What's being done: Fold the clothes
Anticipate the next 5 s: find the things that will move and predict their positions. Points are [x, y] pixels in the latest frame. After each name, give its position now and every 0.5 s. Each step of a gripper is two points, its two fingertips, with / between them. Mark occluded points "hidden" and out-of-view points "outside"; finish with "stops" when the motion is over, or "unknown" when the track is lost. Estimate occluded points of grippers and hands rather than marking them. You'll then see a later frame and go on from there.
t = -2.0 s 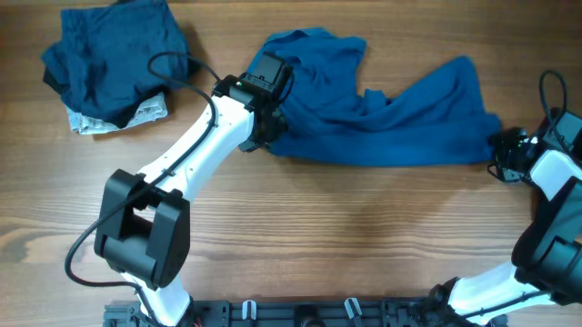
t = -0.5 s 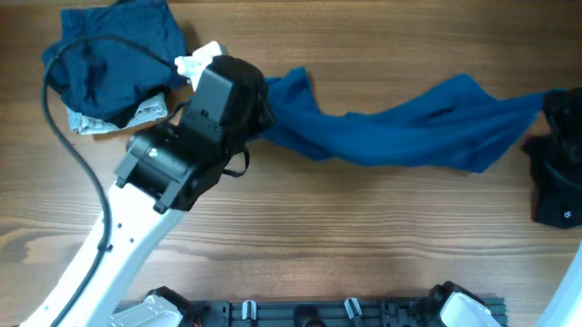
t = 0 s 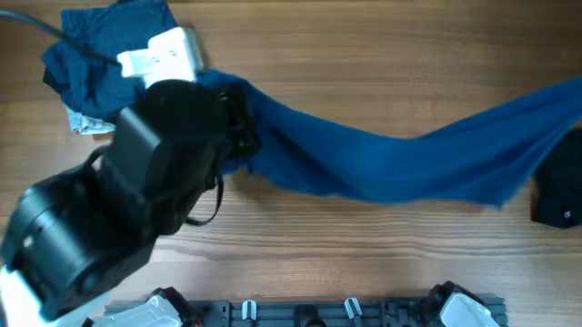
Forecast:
blue polo shirt: [377, 147] [387, 136] [354, 56] [333, 66] [342, 47] [356, 32] [344, 71] [353, 102] [334, 132] [326, 146] [327, 145]
robot's left gripper: [237, 87]/[237, 87] [217, 11]/[219, 10] outside [236, 42]/[237, 42] outside outside [211, 59]/[212, 58] [245, 126]/[245, 126] [220, 204]/[221, 203] [209, 222]/[211, 222] [214, 215]/[221, 211]
robot's right gripper: outside outside outside [528, 30]/[528, 30] outside outside [545, 64]/[545, 64] [522, 130]/[523, 131] [502, 184]/[503, 184] [503, 192]/[504, 193] [508, 183]/[509, 184]

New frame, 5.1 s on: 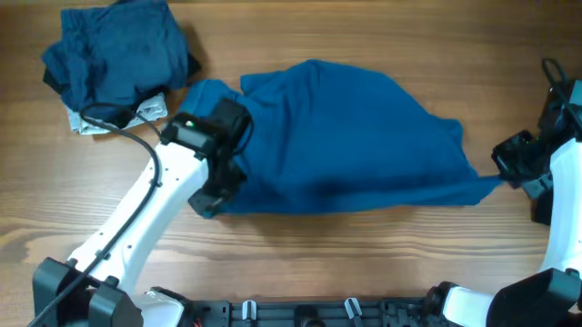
robot's left gripper: [215, 200]/[221, 196] [201, 171]/[210, 165] [182, 148]/[198, 137] [164, 170]/[200, 141] [184, 187]/[210, 170] [204, 192]/[232, 183] [201, 189]/[218, 185] [200, 163]/[201, 163] [153, 141]/[168, 137] [169, 171]/[212, 158] [193, 193]/[234, 178]
robot's right gripper: [506, 174]/[507, 176] [496, 155]/[496, 156] [470, 145]/[477, 153] [367, 116]/[395, 130] [339, 106]/[361, 120] [342, 106]/[367, 120] [345, 111]/[371, 124] [347, 113]/[374, 127] [348, 115]/[376, 129] [377, 134]/[403, 151] [383, 166]/[413, 187]

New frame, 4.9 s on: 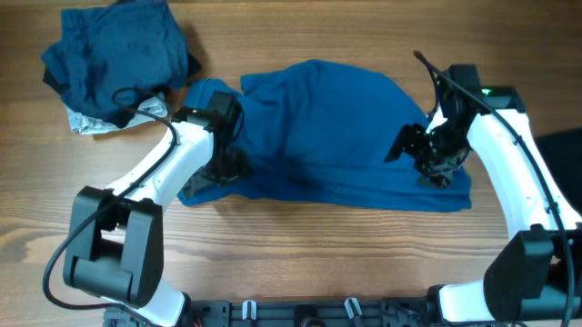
robot's left gripper: [196, 190]/[237, 176] [180, 189]/[218, 171] [188, 201]/[226, 181] [190, 201]/[228, 181] [191, 200]/[228, 180] [191, 199]/[228, 179] [192, 198]/[229, 178] [185, 197]/[223, 178] [161, 195]/[197, 177] [214, 183]/[234, 173] [217, 189]/[235, 180]
robot's right gripper: [388, 161]/[417, 180] [372, 174]/[397, 202] [377, 170]/[396, 197] [383, 169]/[400, 196] [388, 172]/[396, 185] [395, 170]/[401, 179] [402, 157]/[405, 161] [410, 139]/[410, 139] [416, 136]/[442, 154] [412, 164]/[414, 165] [414, 169]/[417, 170]

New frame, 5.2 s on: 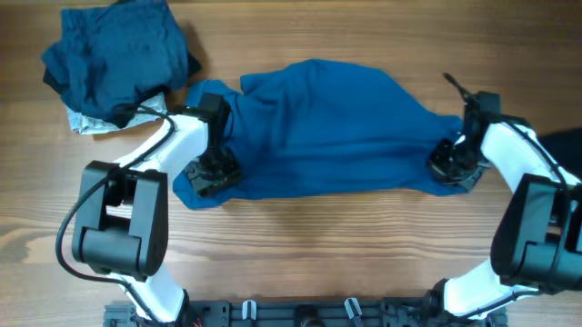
blue polo shirt: [316, 136] [313, 144] [311, 147] [309, 147] [309, 147] [309, 147] [309, 147] [310, 147] [310, 147] [322, 146] [345, 144]
robot's left gripper: [211, 194]/[231, 184] [188, 199]/[209, 188] [155, 191]/[178, 176] [177, 172]/[202, 155] [177, 166]/[196, 147] [185, 146]/[187, 143] [158, 138]/[164, 130] [135, 124]/[160, 95] [203, 143]/[228, 123] [218, 150]/[248, 130] [217, 151]/[249, 130]
robot's right gripper: [434, 177]/[437, 180] [448, 184]/[449, 185] [483, 164]/[484, 166] [459, 145]/[466, 153] [458, 146]/[465, 153] [458, 147]/[465, 154] [458, 148]/[465, 154] [444, 119]/[461, 135] [385, 102]/[391, 106] [384, 125]/[390, 129] [430, 127]/[440, 133]

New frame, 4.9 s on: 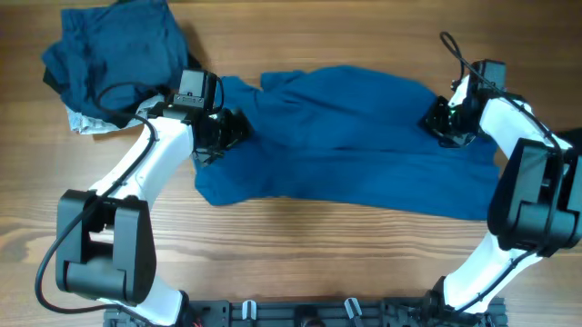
blue polo shirt: [344, 144] [350, 144] [355, 144] [355, 144] [355, 144] [353, 146] [348, 154] [344, 160] stops
robot's left gripper: [218, 151]/[249, 130] [224, 107]/[252, 90] [232, 69]/[256, 54] [233, 65]/[258, 50] [238, 83]/[256, 73] [247, 92]/[260, 90] [238, 116]/[239, 116] [209, 125]/[242, 113] [205, 116]/[226, 105] [241, 112]/[264, 106] [265, 115]/[273, 114]
robot's right gripper: [422, 125]/[432, 131] [435, 92]/[462, 109] [345, 123]/[355, 126] [300, 146]/[311, 148] [316, 138]/[333, 141] [317, 138]/[333, 141] stops

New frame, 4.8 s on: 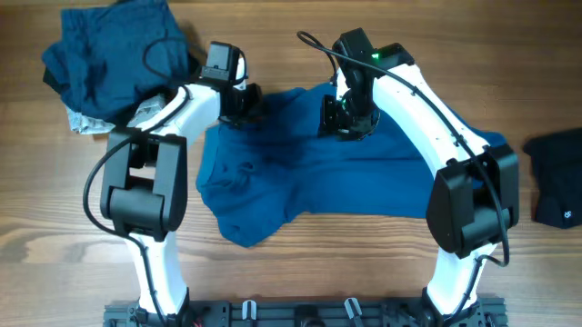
robot's left gripper: [249, 111]/[265, 108] [263, 115]/[263, 115] [244, 73]/[248, 73] [235, 71]/[266, 70] [237, 75]/[261, 64] [243, 88]/[263, 72] [243, 77]/[260, 64] [247, 75]/[247, 75] [241, 54]/[241, 54] [250, 79]/[250, 79] [261, 97]/[261, 97]
robot's right gripper: [320, 135]/[336, 138] [321, 135]/[336, 138] [328, 129]/[336, 131] [328, 137]/[338, 139] [328, 138]/[339, 140] [329, 139]/[339, 141] [330, 142]/[341, 144] [330, 142]/[341, 144] [333, 135]/[344, 137] [416, 75]/[433, 90] [440, 91]/[462, 105]

